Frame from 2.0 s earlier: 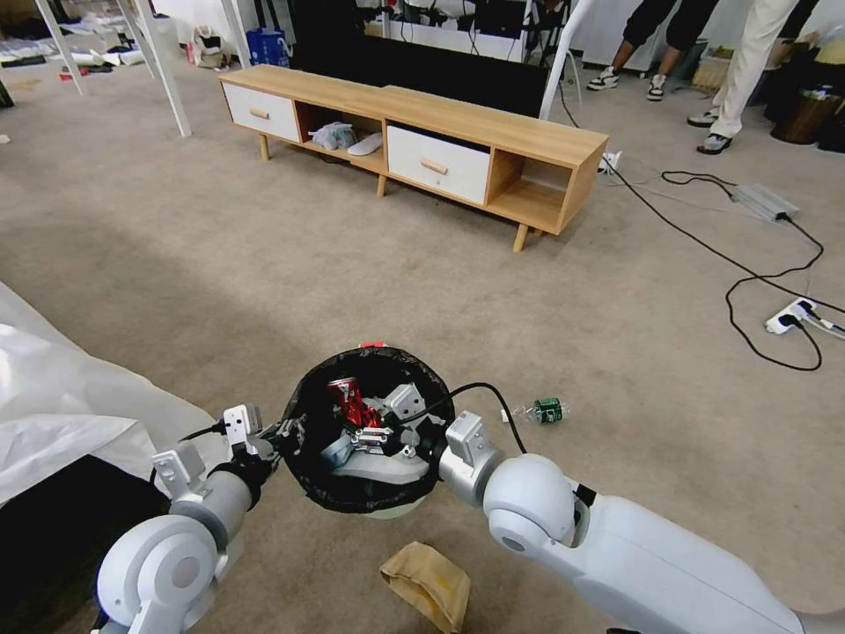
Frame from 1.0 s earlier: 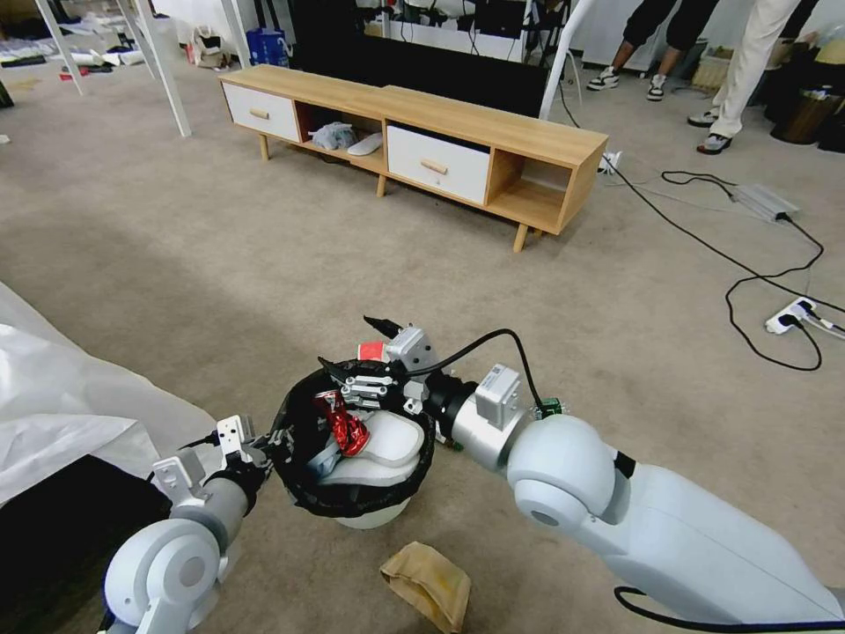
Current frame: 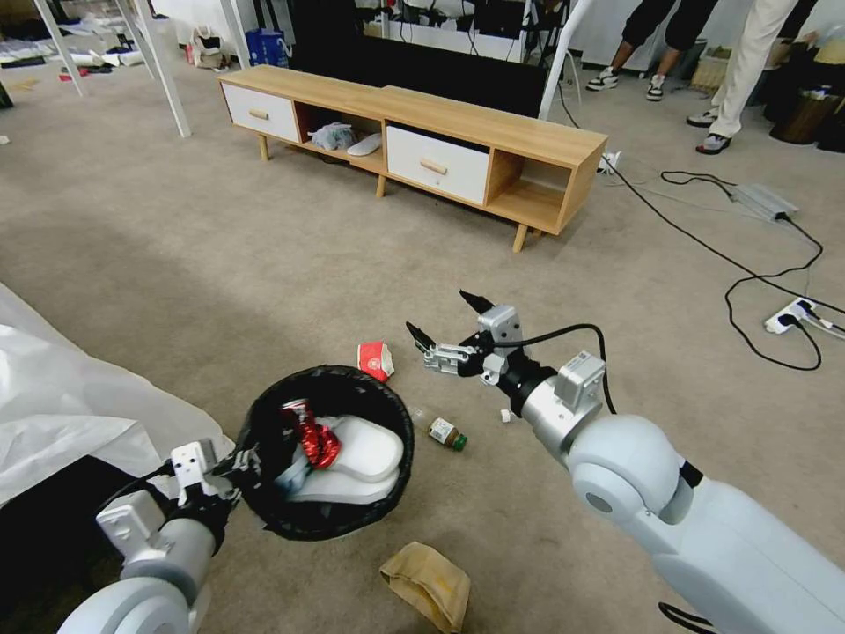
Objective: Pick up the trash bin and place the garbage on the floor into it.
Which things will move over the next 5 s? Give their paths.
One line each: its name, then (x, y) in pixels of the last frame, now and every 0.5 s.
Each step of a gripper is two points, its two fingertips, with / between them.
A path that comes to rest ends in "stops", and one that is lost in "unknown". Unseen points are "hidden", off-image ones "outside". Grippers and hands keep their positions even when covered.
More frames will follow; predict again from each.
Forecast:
trash bin with black liner: (325, 453) (280, 457) (283, 444) (296, 436) (305, 432) (304, 432) (304, 432) (307, 434) (309, 436) stops
crushed red can: (312, 436) (269, 439) (273, 427) (286, 419) (296, 416) (296, 416) (296, 416) (298, 418) (300, 420) stops
robot's left gripper: (258, 437)/(258, 437) (209, 444)/(209, 444) (218, 430)/(218, 430) (237, 423)/(237, 423) (237, 417)/(238, 417) (241, 417)/(241, 417) (241, 417)/(241, 417) (244, 420)/(244, 420) (247, 422)/(248, 422) stops
robot's right gripper: (466, 294)/(412, 324) (454, 344)/(405, 371) (453, 420)/(406, 448) (455, 477)/(408, 505) (433, 521)/(385, 546) (439, 557)/(390, 575) (455, 559)/(406, 574) (466, 548)/(420, 562) (442, 561)/(393, 567) (441, 570)/(393, 575) (446, 573)/(399, 578)

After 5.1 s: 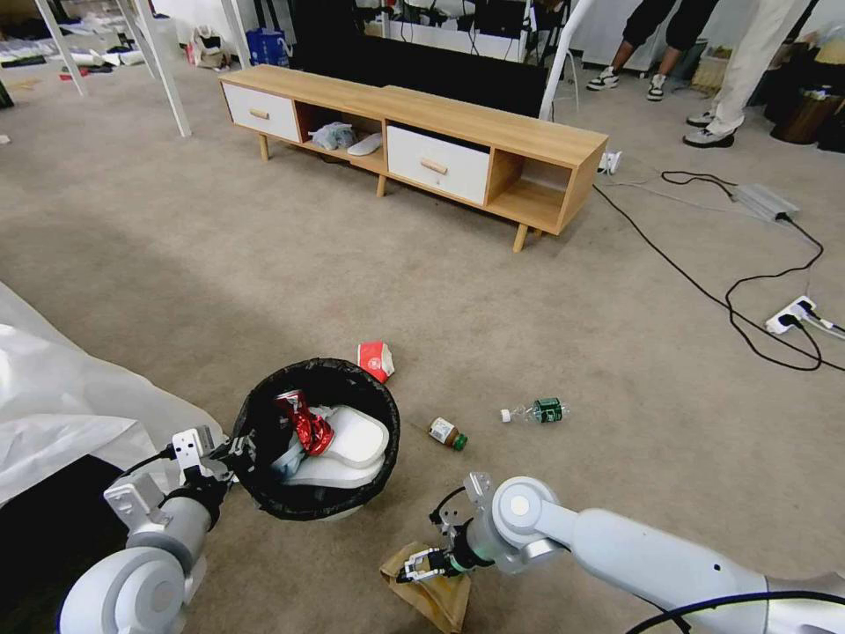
trash bin with black liner: (316, 440) (317, 441) (318, 442) (320, 445) (323, 447) (325, 449) (325, 448) (325, 447) (326, 447) (335, 448) (343, 450)
brown paper bag: (429, 585) (432, 582) (441, 567) (445, 561) (448, 556) (448, 555) (452, 550) (455, 545) (460, 537) (470, 517) (480, 496)
crushed red can: (306, 424) (308, 425) (309, 427) (310, 430) (312, 432) (314, 433) (315, 433) (315, 432) (317, 432) (325, 433) (333, 433)
robot's left gripper: (254, 425)/(254, 425) (256, 426)/(256, 426) (257, 427)/(257, 427) (261, 430)/(261, 430) (264, 432)/(264, 432) (265, 434)/(265, 434) (265, 435)/(265, 435) (265, 435)/(266, 434) (267, 431)/(267, 431) (271, 430)/(271, 430) (280, 432)/(280, 432)
robot's right gripper: (447, 572)/(401, 578) (446, 566)/(400, 572) (445, 560)/(401, 565) (450, 553)/(407, 559) (463, 546)/(421, 552) (456, 544)/(431, 548) (448, 546)/(446, 547) (449, 544)/(448, 544) (459, 532)/(459, 532) (465, 516)/(465, 516) (472, 493)/(472, 493)

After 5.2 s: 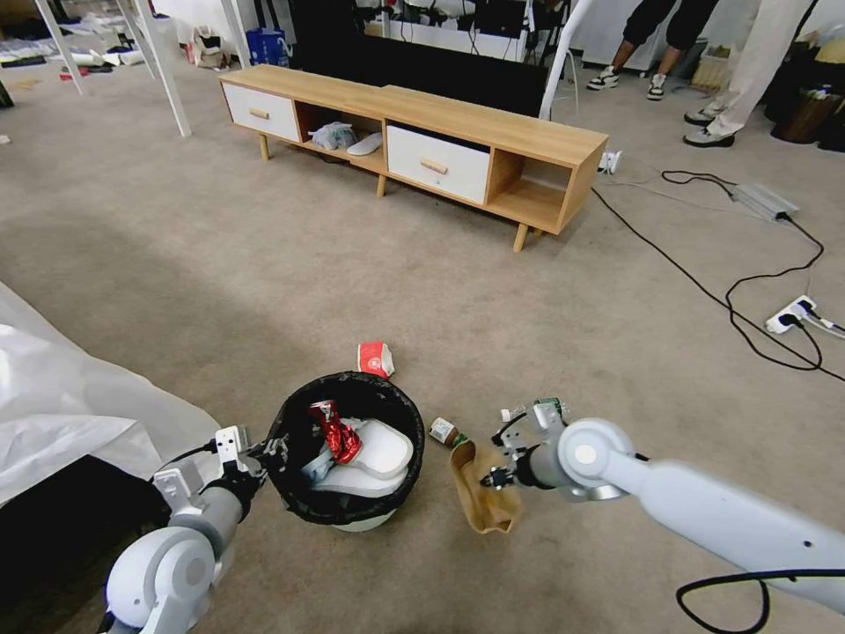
trash bin with black liner: (346, 450) (356, 445) (366, 442) (372, 445) (382, 453) (388, 452) (390, 443) (392, 437) (396, 437) (398, 440) (390, 441)
brown paper bag: (485, 487) (514, 454) (529, 421) (490, 385) (426, 355) (385, 357) (370, 380) (370, 401) (389, 419) (392, 423) (385, 424)
crushed red can: (337, 433) (347, 427) (357, 423) (364, 426) (373, 432) hidden hidden hidden hidden hidden hidden
robot's left gripper: (288, 429)/(288, 429) (296, 420)/(297, 420) (311, 416)/(311, 416) (316, 416)/(316, 416) (327, 422)/(327, 422) (336, 422)/(336, 422) (328, 412)/(328, 412) stops
robot's right gripper: (484, 481)/(484, 481) (514, 446)/(514, 446) (533, 413)/(533, 413) (496, 375)/(496, 375) (430, 336)/(429, 336) (366, 345)/(365, 345) (362, 373)/(361, 373) (374, 393)/(374, 393) (389, 410)/(389, 411) (393, 422)/(392, 422) (387, 412)/(385, 413)

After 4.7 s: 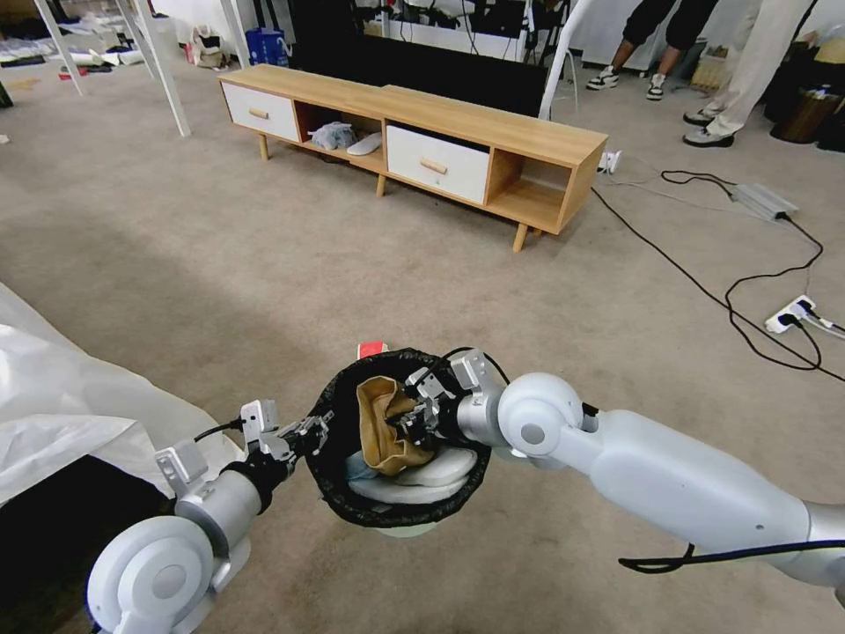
trash bin with black liner: (399, 441) (384, 441) (372, 440) (359, 439) (353, 441) (345, 445) (330, 446) stops
brown paper bag: (393, 425) (379, 423) (366, 421) (353, 419) (346, 423) (335, 427) (319, 429) stops
robot's left gripper: (337, 405)/(337, 405) (324, 411)/(324, 411) (308, 411)/(308, 411) (298, 409)/(298, 409) (294, 414)/(294, 414) (282, 417)/(282, 417) (257, 424)/(258, 424) stops
robot's right gripper: (392, 420)/(391, 420) (386, 404)/(375, 412) (385, 399)/(348, 428) (382, 397)/(337, 433) (376, 378)/(327, 419) (440, 326)/(389, 363) (480, 283)/(424, 315) (523, 298)/(465, 326) (525, 309)/(466, 332) (527, 314)/(468, 337) (524, 319)/(466, 344)

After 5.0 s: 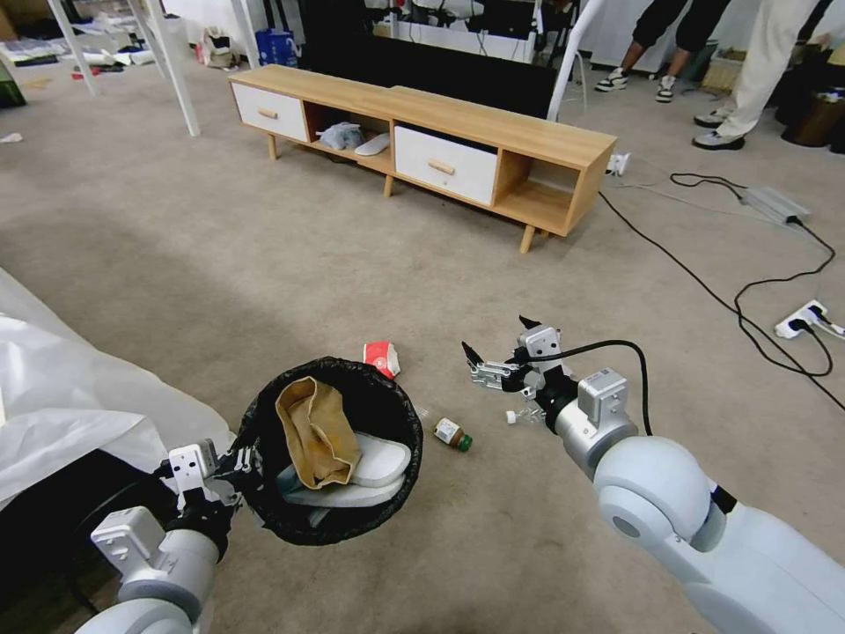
trash bin with black liner: (329, 450) (327, 447) (326, 445) (325, 445) (326, 445) (329, 447) (330, 448) (314, 446) (294, 444) (273, 441) (287, 436)
brown paper bag: (317, 433) (316, 430) (315, 428) (314, 428) (315, 428) (318, 430) (318, 431) (302, 429) (282, 426) (261, 424) (275, 421)
water bottle with green label: (543, 415) (552, 417) (552, 417) (551, 418) (539, 429) (529, 435) (529, 443) (534, 466) (539, 491) (544, 516) (544, 516)
robot's left gripper: (257, 429)/(257, 429) (256, 426)/(256, 426) (255, 423)/(255, 423) (255, 424)/(255, 424) (255, 423)/(255, 423) (258, 426)/(258, 425) (259, 426)/(260, 426) (258, 424)/(258, 424) (252, 424)/(252, 424) (200, 424)/(200, 424) (205, 418)/(206, 418)
robot's right gripper: (524, 319)/(466, 344) (523, 321)/(465, 344) (525, 320)/(467, 341) (523, 319)/(464, 339) (522, 324)/(464, 343) (523, 330)/(465, 349) (518, 332)/(462, 353) (518, 332)/(461, 352) (519, 339)/(463, 358) (538, 403)/(485, 418) (548, 416)/(508, 449)

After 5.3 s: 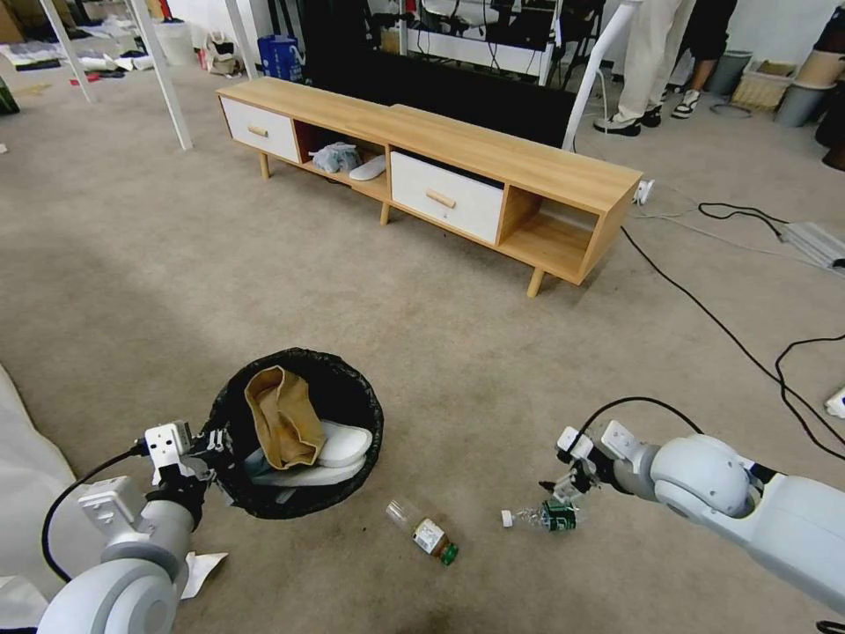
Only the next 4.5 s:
water bottle with green label: (544, 516) (544, 516) (544, 516) (544, 516) (544, 516) (544, 517) (546, 520) (548, 524) (549, 511) (560, 470)
robot's left gripper: (225, 415)/(225, 415) (233, 415)/(233, 415) (236, 413)/(236, 413) (237, 412)/(237, 412) (234, 411)/(234, 411) (234, 413)/(234, 413) (235, 414)/(235, 414) (237, 414)/(238, 414) (239, 415)/(240, 415) (243, 418)/(244, 418)
robot's right gripper: (568, 436)/(540, 478) (583, 482)/(562, 528) (584, 489)/(565, 533) (559, 487)/(543, 531) (538, 485)/(528, 531) (533, 497)/(522, 544) (545, 501)/(534, 548) (545, 507)/(537, 537) (546, 512)/(543, 522) (558, 444)/(555, 452)

